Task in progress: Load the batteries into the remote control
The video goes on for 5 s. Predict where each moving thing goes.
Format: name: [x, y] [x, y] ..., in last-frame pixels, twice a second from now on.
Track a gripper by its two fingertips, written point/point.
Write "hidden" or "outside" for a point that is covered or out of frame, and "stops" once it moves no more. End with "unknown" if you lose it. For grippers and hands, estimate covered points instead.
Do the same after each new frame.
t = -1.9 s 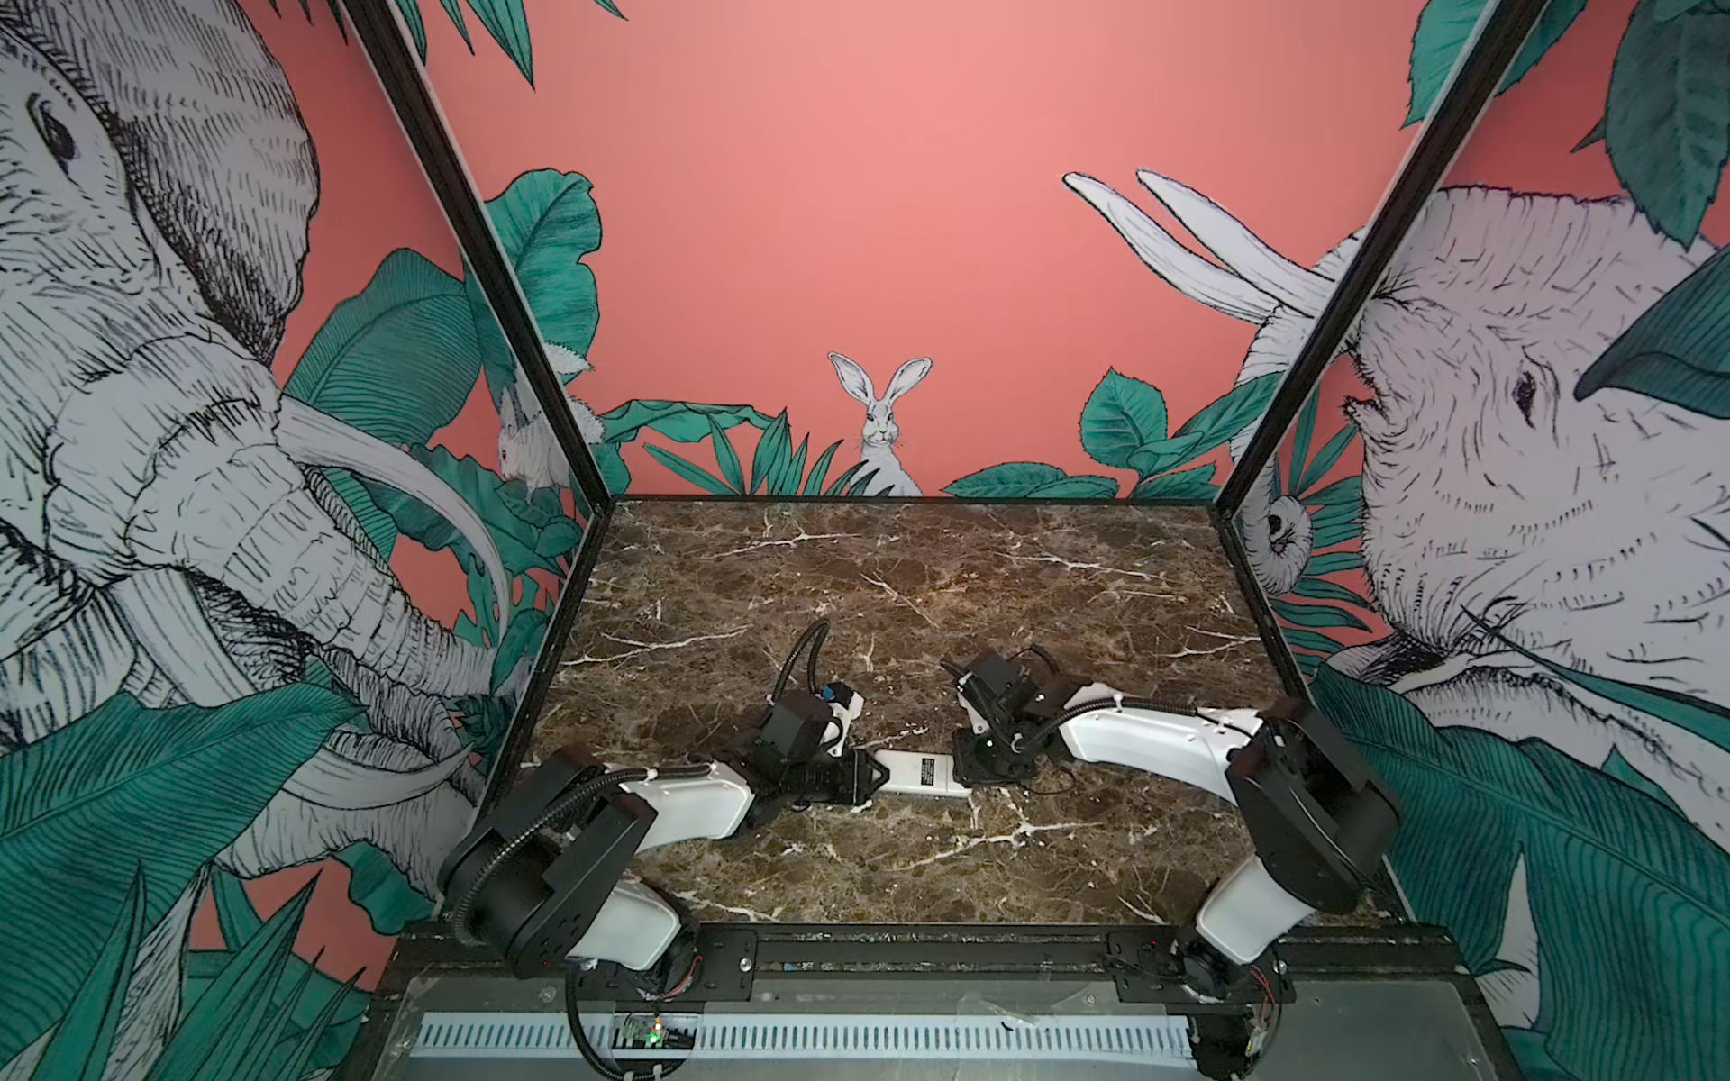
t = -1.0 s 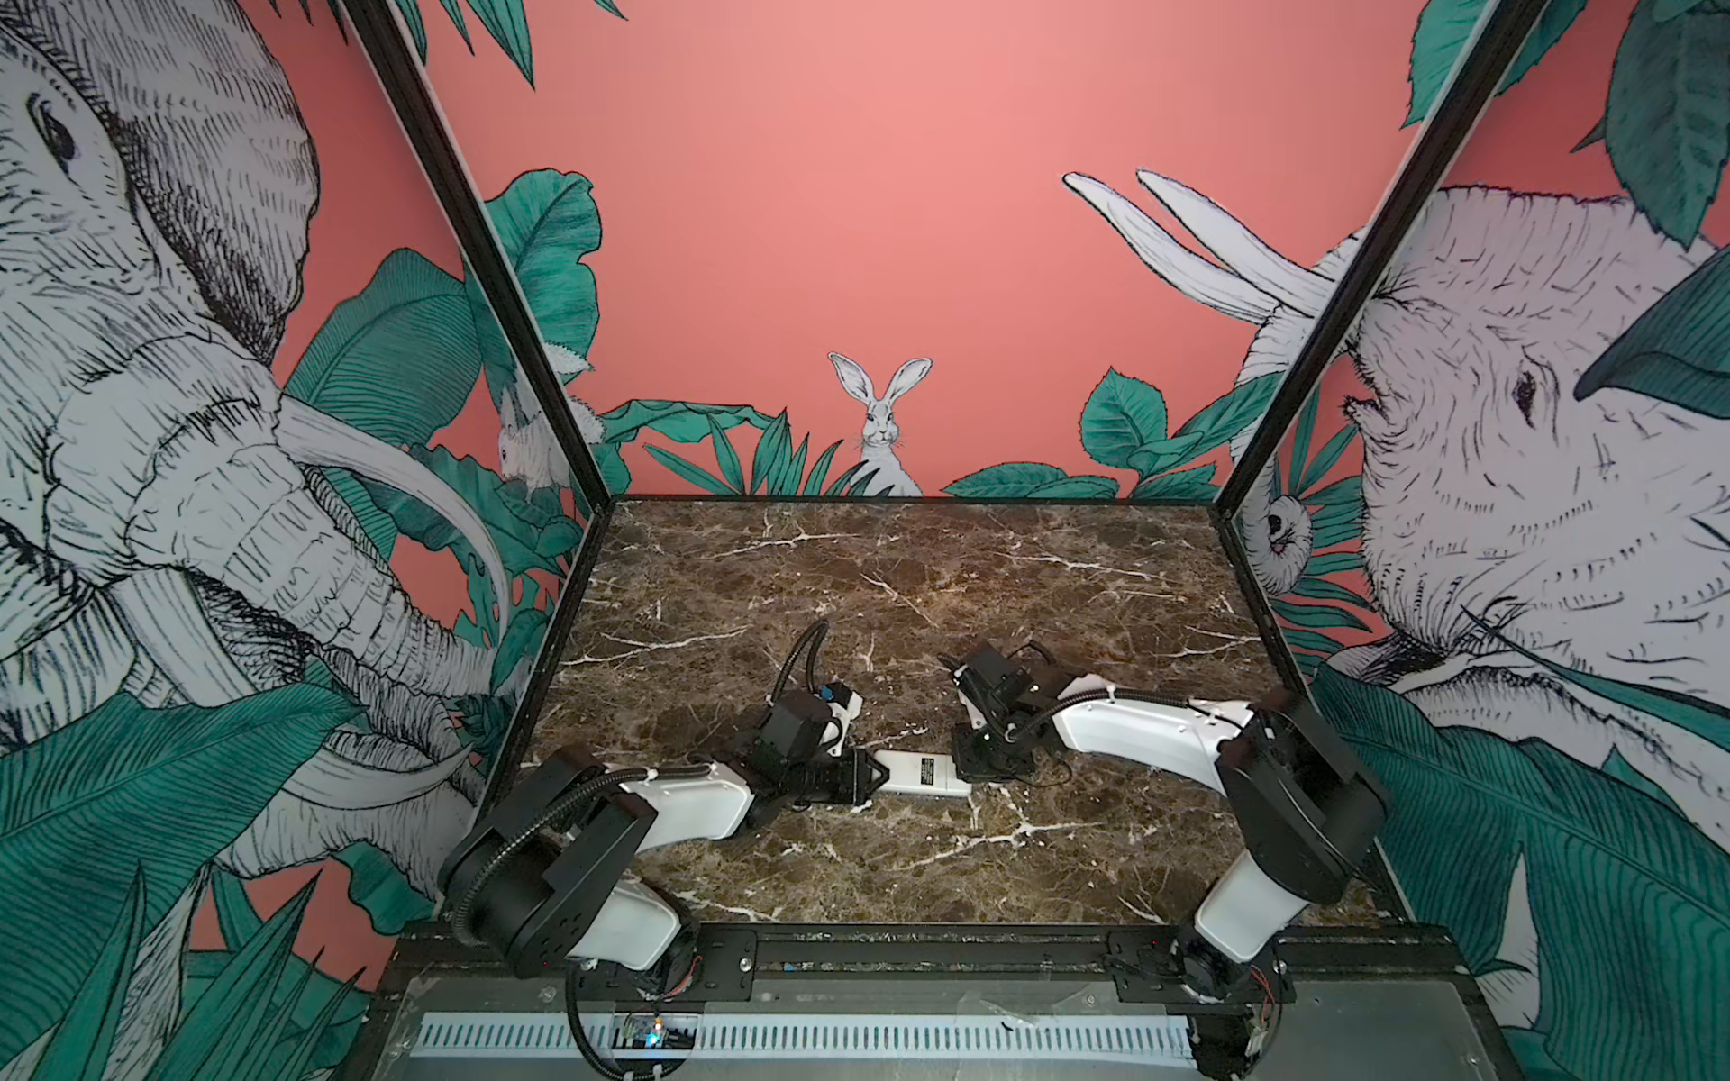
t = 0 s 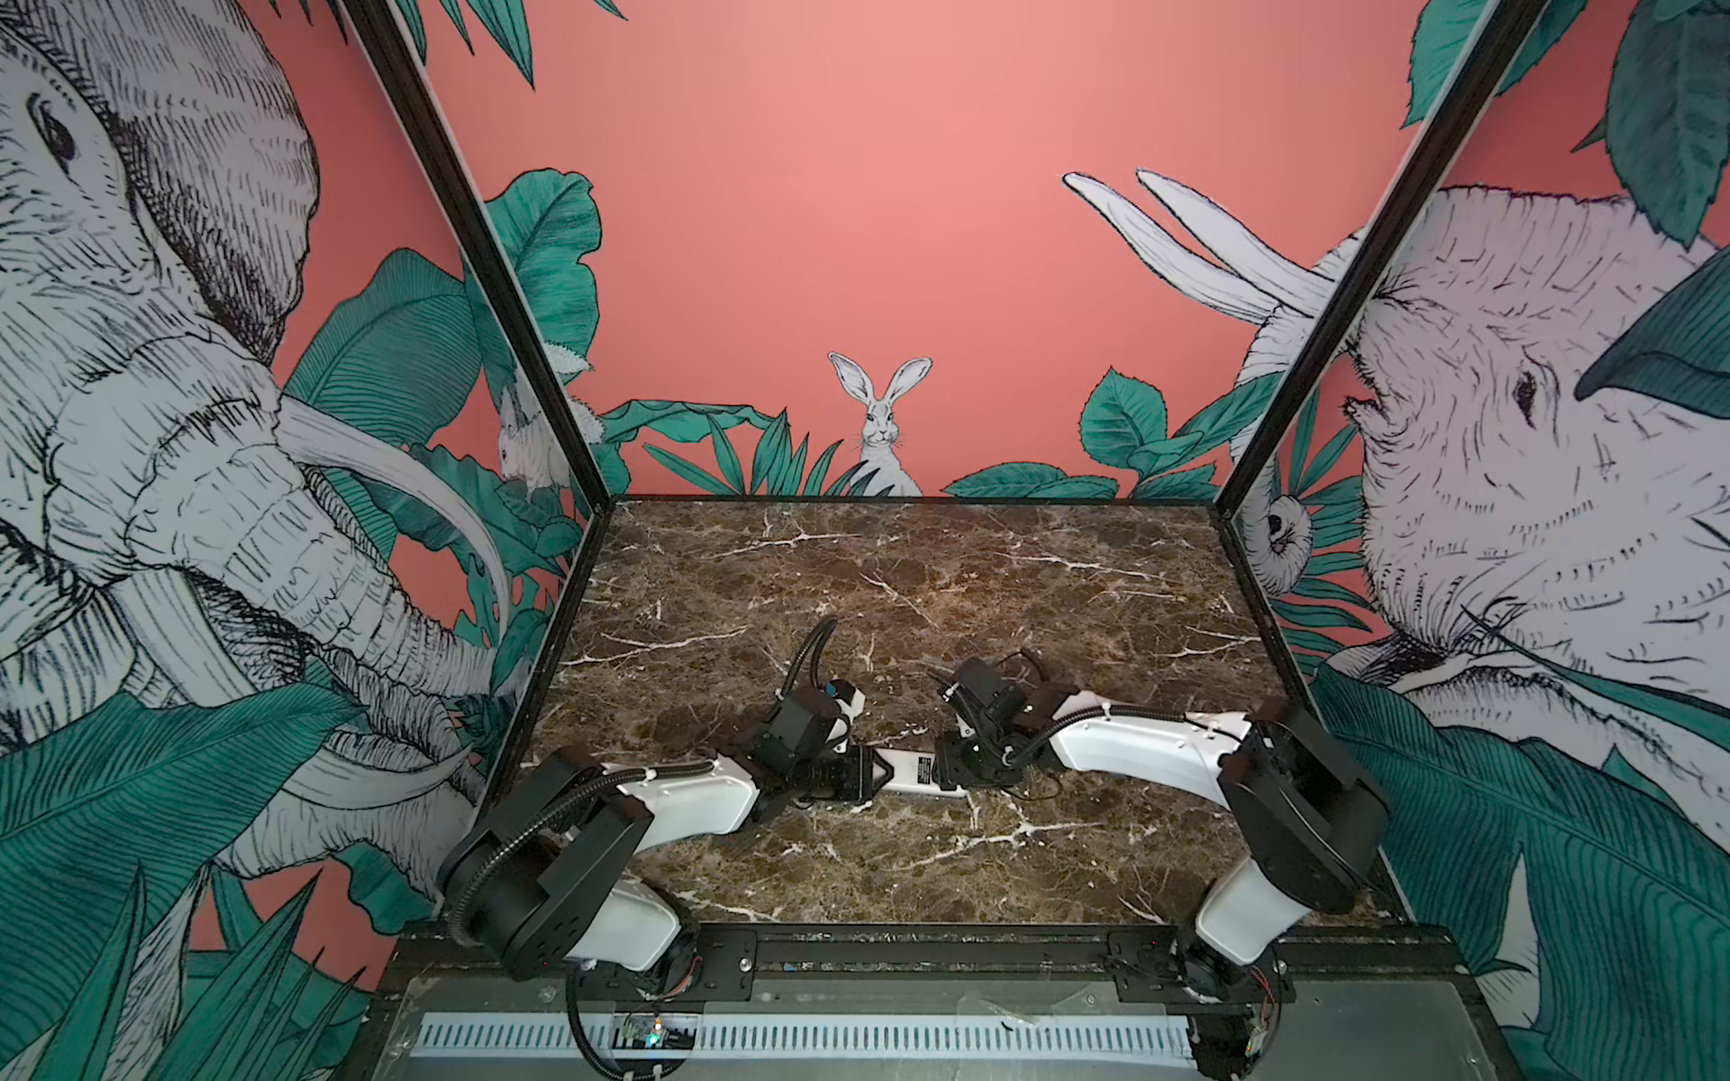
red and white remote control: [919, 773] [914, 773] [914, 773] [914, 773] [914, 773] [914, 773] [914, 773] [914, 772] [917, 752] [927, 705] [918, 687]
robot's left gripper: [870, 774]/[891, 775] [848, 756]/[886, 754] [811, 760]/[858, 753] [801, 764]/[856, 756] [797, 766]/[852, 757] [796, 757]/[850, 750] [794, 758]/[848, 751] [790, 761]/[845, 753] [788, 752]/[844, 747] [823, 708]/[872, 719] [865, 676]/[898, 706]
robot's right gripper: [926, 776]/[957, 779] [922, 764]/[962, 750] [912, 768]/[941, 725] [905, 795]/[920, 744] [918, 806]/[932, 755] [921, 805]/[935, 754] [921, 798]/[932, 753] [924, 791]/[932, 759] [926, 791]/[936, 760] [926, 735]/[941, 712] [924, 725]/[928, 700]

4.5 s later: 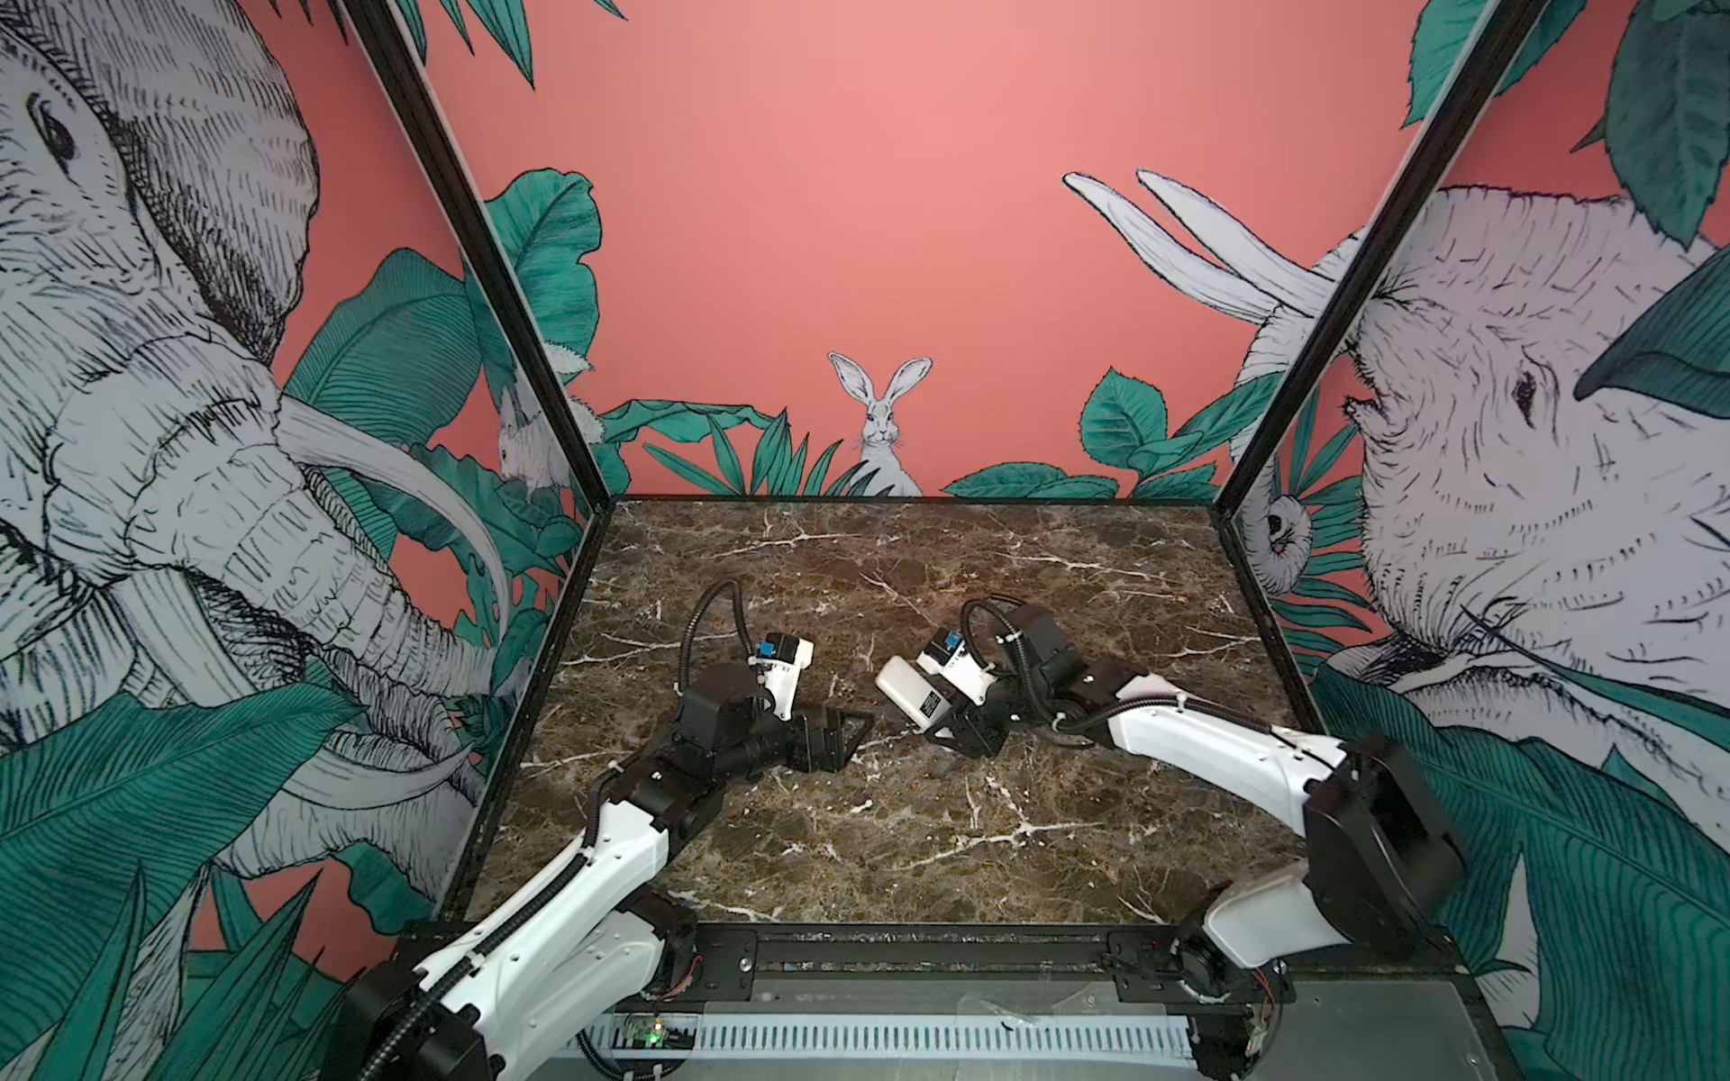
red and white remote control: [927, 705] [918, 687] [916, 682] [916, 681] [916, 678] [916, 677] [916, 676] [903, 676] [872, 695] [845, 733] [837, 753]
robot's left gripper: [823, 708]/[872, 719] [865, 676]/[899, 706] [903, 673]/[928, 713] [914, 670]/[932, 706] [918, 668]/[932, 700] [924, 667]/[937, 694] [926, 666]/[938, 690] [912, 671]/[931, 690] [868, 692]/[897, 704] [832, 735]/[867, 738] [819, 761]/[854, 763]
robot's right gripper: [926, 735]/[941, 711] [924, 725]/[928, 700] [929, 730]/[924, 702] [937, 735]/[926, 706] [938, 732]/[926, 703] [939, 732]/[926, 704] [938, 730]/[925, 703] [933, 735]/[926, 694] [946, 735]/[964, 688] [953, 744]/[978, 698] [950, 745]/[981, 700]

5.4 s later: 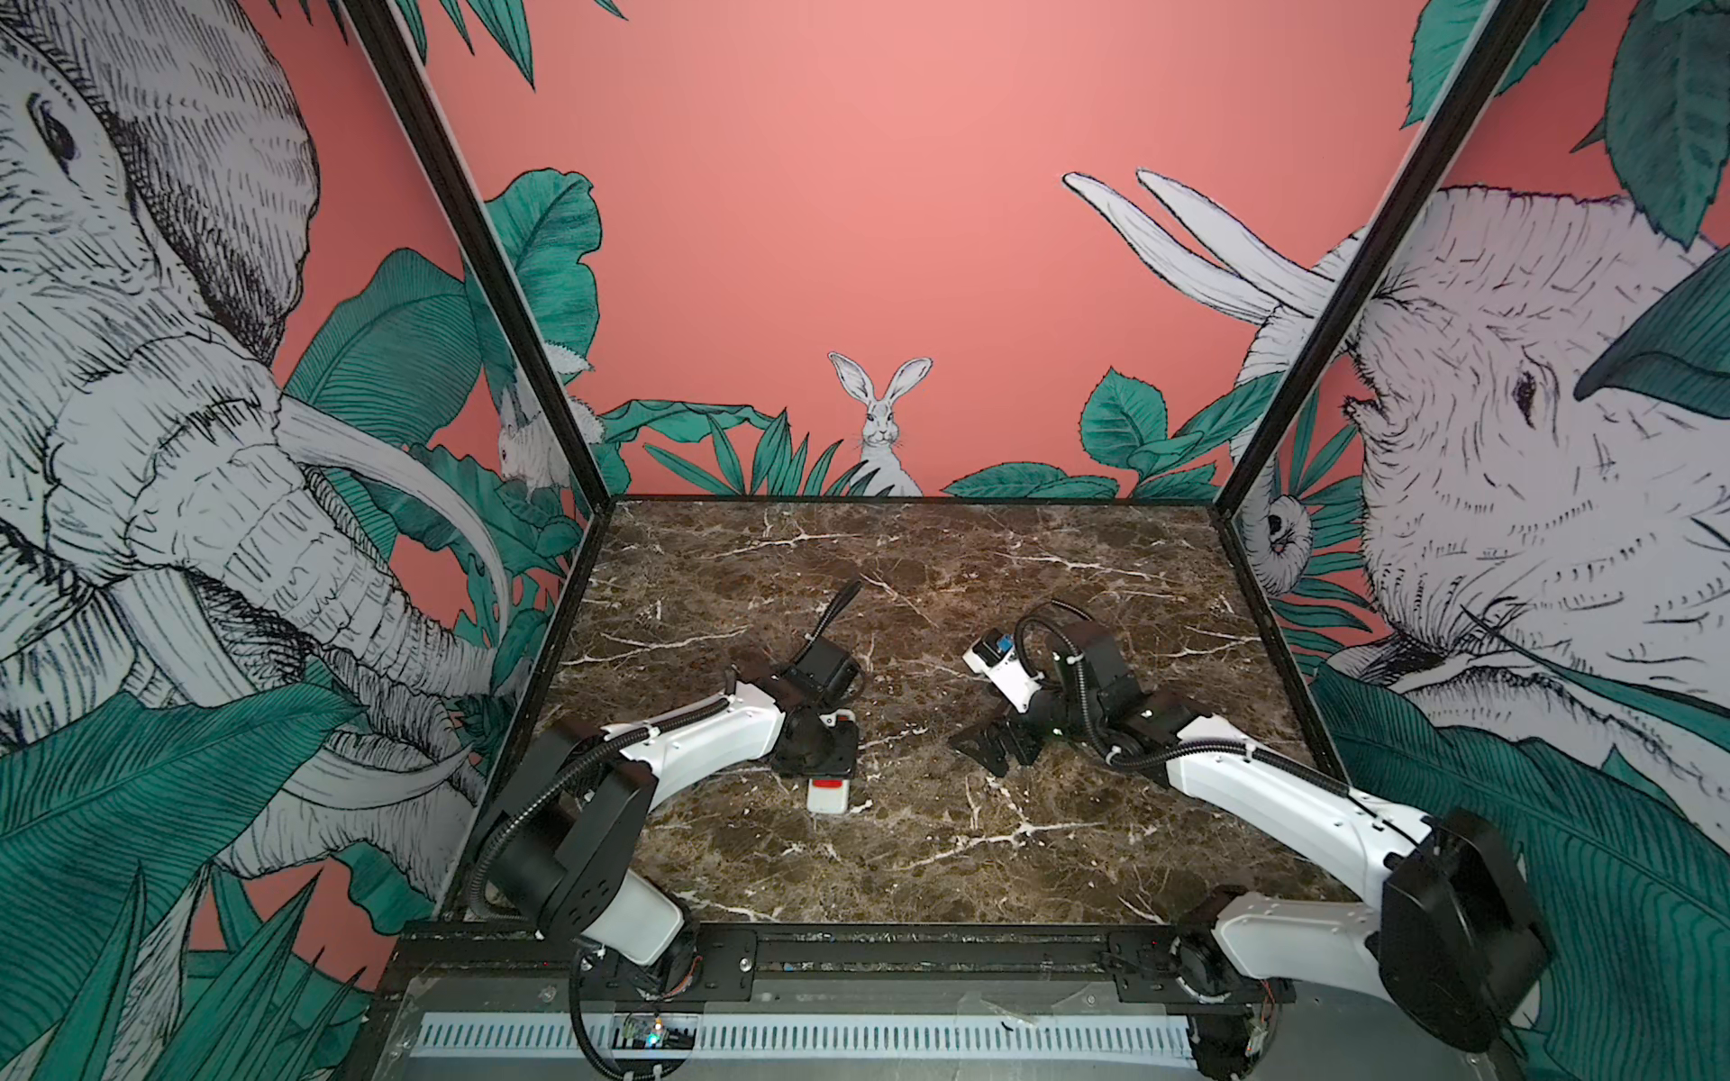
robot's left gripper: [817, 767]/[852, 768] [817, 769]/[852, 769] [818, 770]/[853, 770] [815, 769]/[857, 768] [798, 770]/[862, 769] [724, 701]/[794, 696] [643, 650]/[714, 643] [641, 659]/[708, 658] [640, 646]/[708, 639] [649, 636]/[716, 634] [654, 632]/[720, 631]
robot's right gripper: [951, 741]/[984, 696] [953, 742]/[986, 697] [955, 740]/[989, 695] [958, 734]/[995, 690] [972, 716]/[1015, 674] [1063, 673]/[1130, 657] [1126, 664]/[1196, 670] [1117, 655]/[1186, 659] [1120, 650]/[1187, 656] [1128, 639]/[1194, 649] [1135, 643]/[1200, 656]

